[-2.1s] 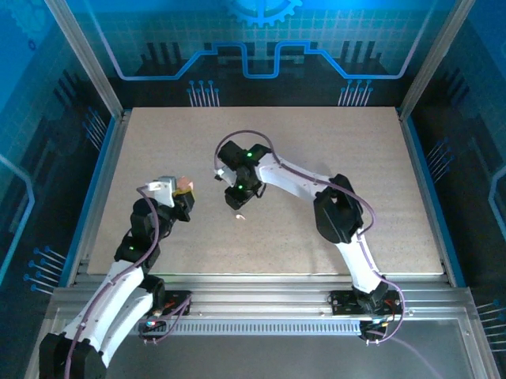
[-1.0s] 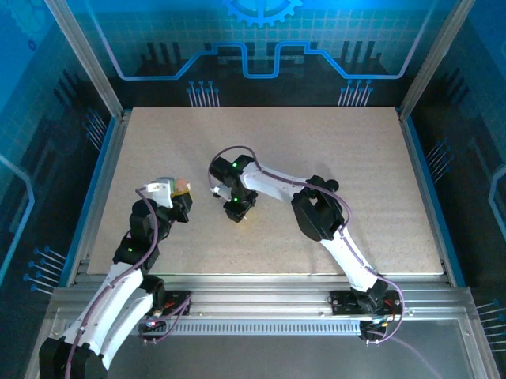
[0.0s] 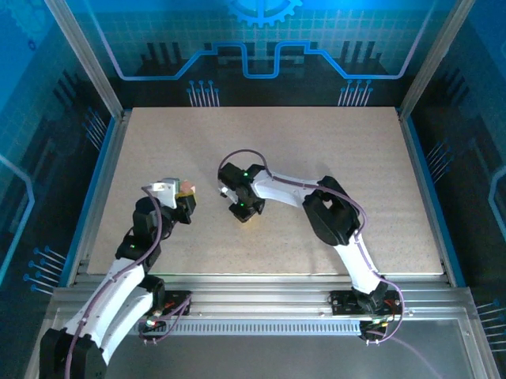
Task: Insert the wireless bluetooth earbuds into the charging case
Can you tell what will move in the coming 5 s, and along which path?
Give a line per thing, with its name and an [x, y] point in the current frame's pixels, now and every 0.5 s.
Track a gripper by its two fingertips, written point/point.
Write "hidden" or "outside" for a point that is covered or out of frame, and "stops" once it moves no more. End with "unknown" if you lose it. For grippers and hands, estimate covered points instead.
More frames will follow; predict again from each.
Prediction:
pink charging case: [186, 187] [212, 191] [246, 188] [270, 190] [276, 190] [276, 188] [275, 187] [274, 187] [274, 187] [275, 188] [270, 191]
pink earbud: [250, 221] hidden hidden hidden hidden [279, 186] [277, 186] [275, 186] [275, 186] [276, 186] [270, 188]
robot's left gripper: [188, 192]/[192, 193] [212, 197]/[215, 199] [246, 190]/[249, 193] [271, 194]/[274, 197] [277, 193]/[280, 197] [279, 189]/[281, 193] [279, 189]/[281, 193] [278, 189]/[280, 193] [278, 189]/[280, 193] [276, 192]/[278, 196] [269, 194]/[271, 199]
robot's right gripper: [243, 218]/[247, 214] [257, 208]/[261, 206] [280, 195]/[284, 194] [283, 186]/[287, 185] [280, 185]/[283, 184] [280, 181]/[283, 180] [278, 182]/[281, 181] [275, 185]/[279, 183] [274, 185]/[279, 182] [280, 182]/[287, 178] [292, 188]/[299, 186]

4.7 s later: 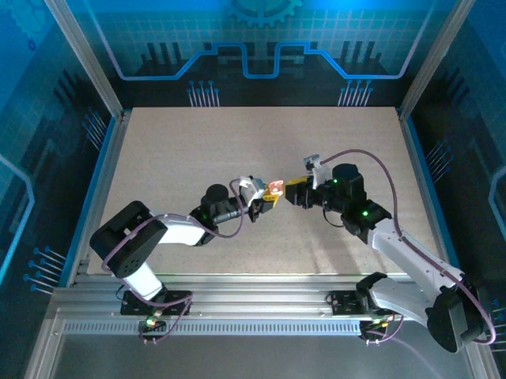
pink charging case: [276, 188] [266, 193] [263, 193] [263, 177] [262, 175] [261, 175] [263, 172] stops
pink earbud: [276, 186] [266, 190] [263, 191] [263, 174] [262, 173] [261, 173] [263, 170] stops
robot's left gripper: [275, 191]/[278, 195] [265, 196]/[268, 200] [260, 197]/[263, 201] [260, 182]/[263, 186] [260, 181]/[263, 184] [259, 181]/[262, 184] [261, 178]/[264, 181] stops
robot's right gripper: [284, 186]/[290, 183] [298, 189]/[305, 188] [308, 190]/[315, 190] [305, 191]/[313, 191] [304, 190]/[311, 190] [302, 195]/[308, 194] stops

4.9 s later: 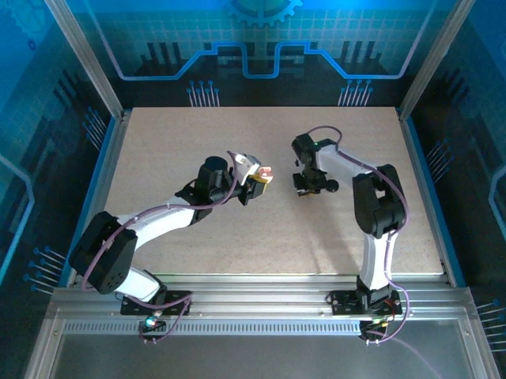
pink charging case: [266, 173] [266, 175] [266, 176] [266, 177] [271, 179] [275, 175] [278, 173] [279, 170] [280, 170] [280, 166] [278, 164]
pink earbud: [266, 171] [266, 173] [266, 174] [266, 174] [271, 177] [275, 173] [278, 170] [279, 168] [280, 167] [279, 164] [278, 161]
robot's left gripper: [263, 179]/[266, 182] [264, 181]/[267, 185] [263, 182]/[266, 186] [264, 183]/[267, 186] [269, 185]/[272, 188] [273, 181]/[276, 184] [276, 178]/[279, 182] [278, 176]/[281, 180] [279, 175]/[281, 178] [279, 171]/[282, 175] [278, 169]/[281, 173]
robot's right gripper: [303, 195]/[308, 194] [307, 205]/[311, 205] [308, 210]/[312, 210] [307, 210]/[312, 210] [306, 193]/[310, 193] [303, 179]/[308, 180] [300, 172]/[304, 173] [292, 168]/[296, 169] [288, 162]/[292, 163] [287, 161]/[291, 162] [285, 160]/[288, 161]

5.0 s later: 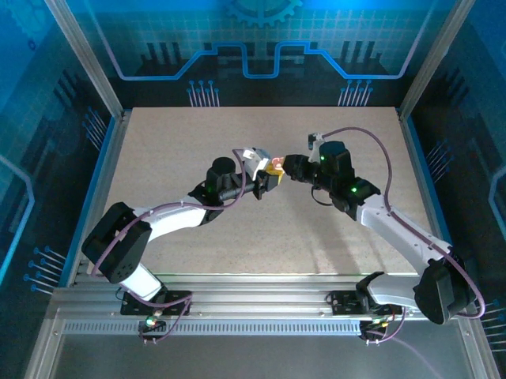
pink charging case: [277, 163] [277, 163] [278, 163] [279, 163] [283, 168] [286, 171] [287, 172] [288, 174] [288, 177] [289, 181] [289, 184]
pink earbud: [277, 161] [277, 160] [277, 160] [278, 160] [281, 165] [284, 168] [285, 170] [285, 171] hidden hidden hidden
pink earbud: hidden [282, 164] [280, 164] [280, 165] [283, 169] [285, 173] [285, 175] [285, 175] hidden hidden hidden
robot's left gripper: [278, 169]/[281, 172] [278, 168]/[281, 171] [278, 168]/[281, 171] [279, 167]/[282, 171] [282, 173]/[284, 177] [285, 176]/[286, 182] [286, 178]/[287, 183] [286, 178]/[287, 183] [286, 178]/[287, 183] [287, 182]/[288, 188] [288, 185]/[289, 191]
robot's right gripper: [284, 160]/[288, 161] [283, 161]/[287, 162] [282, 161]/[290, 163] [287, 160]/[299, 161] [297, 176]/[312, 160] [302, 191]/[311, 168] [294, 194]/[299, 171] [290, 190]/[292, 172] [303, 193]/[306, 176] [298, 187]/[298, 173] [294, 192]/[293, 179]

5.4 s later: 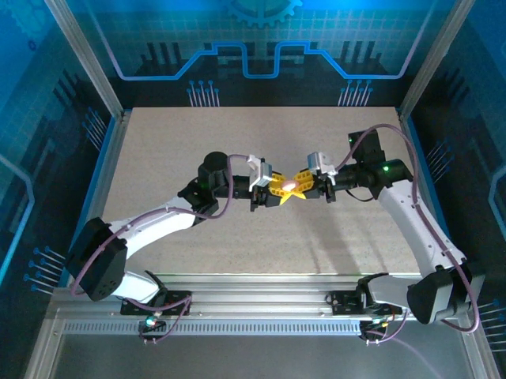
pink charging case: [290, 186] [297, 185] [301, 186] [306, 187] [309, 188] [311, 187] [313, 186] stops
robot's left gripper: [290, 186]/[291, 193] [276, 169]/[286, 192] [264, 163]/[281, 178] [257, 164]/[277, 175] [257, 162]/[277, 174] [257, 159]/[277, 173] [255, 159]/[276, 172] [249, 157]/[270, 168] [203, 147]/[230, 151] [143, 178]/[173, 171] [157, 186]/[185, 183]
robot's right gripper: [293, 188]/[293, 185] [298, 184]/[298, 182] [308, 187]/[309, 186] [308, 187]/[309, 186] [308, 189]/[310, 188] [310, 185]/[312, 184] [310, 186]/[315, 185] [309, 181]/[318, 178] [315, 169]/[326, 165] [320, 187]/[345, 182] [325, 179]/[351, 174]

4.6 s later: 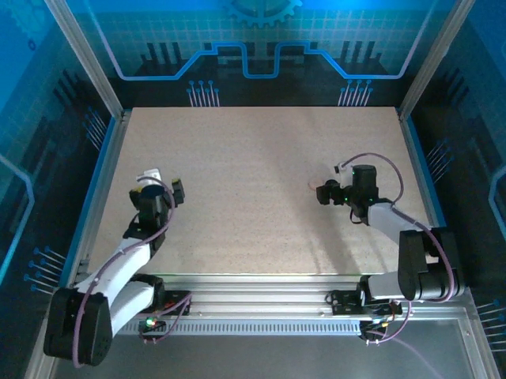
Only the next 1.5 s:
robot's left gripper: [143, 187]/[172, 181] [161, 186]/[188, 185] [157, 177]/[184, 174] [159, 178]/[185, 175]
robot's right gripper: [321, 189]/[346, 184] [325, 180]/[351, 174] stops

